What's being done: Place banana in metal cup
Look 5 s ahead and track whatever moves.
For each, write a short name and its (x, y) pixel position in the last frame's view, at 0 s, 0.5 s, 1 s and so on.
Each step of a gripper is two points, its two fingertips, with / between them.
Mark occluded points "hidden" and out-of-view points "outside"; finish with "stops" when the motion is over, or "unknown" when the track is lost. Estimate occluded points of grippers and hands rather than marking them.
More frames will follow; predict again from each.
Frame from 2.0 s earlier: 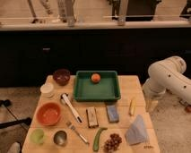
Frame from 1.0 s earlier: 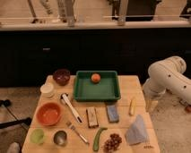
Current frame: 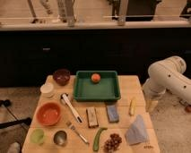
robot's right gripper: (148, 110)/(142, 89) (148, 111)/(142, 89) (147, 109)/(130, 92) (145, 107)/(126, 94) (145, 107)/(126, 94) (141, 107)/(121, 96) (140, 105)/(120, 96) (139, 105)/(120, 96) (138, 106)/(118, 102) (138, 105)/(119, 101) (140, 104)/(122, 100)

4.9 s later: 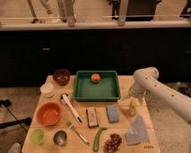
small yellow banana: (132, 107) (132, 107) (132, 107) (132, 107) (132, 107) (133, 107) (132, 108) (128, 109) (121, 113) (113, 115) (111, 115)
robot's right gripper: (139, 104)/(121, 100) (142, 105)/(123, 101) (142, 105)/(124, 100) (141, 104)/(124, 100) (138, 104)/(126, 102) (134, 103)/(133, 103) (135, 102)/(134, 102) (129, 103)/(128, 103) (121, 106)/(120, 106) (113, 108)/(111, 108) (108, 109)/(107, 109)

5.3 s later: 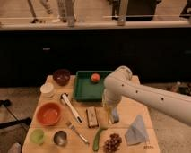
small yellow banana: (109, 115) (102, 115) (95, 116) (90, 116) (88, 118) (87, 119) (80, 120) (70, 126) (64, 134) (60, 137) (60, 137)
robot's right gripper: (108, 109)/(106, 109) (106, 108)/(105, 108) (94, 108)/(93, 108) (88, 110)/(87, 110) (86, 112)/(85, 112) (86, 112)/(85, 112) (78, 113)/(76, 114) (69, 119)/(67, 119) (63, 126)/(61, 127) (57, 129)/(56, 130) (57, 131)/(55, 131)

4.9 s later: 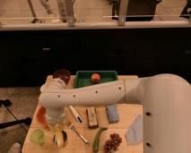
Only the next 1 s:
robot's right gripper: (57, 130)/(55, 131) (58, 131)/(56, 131) (64, 129)/(50, 133)

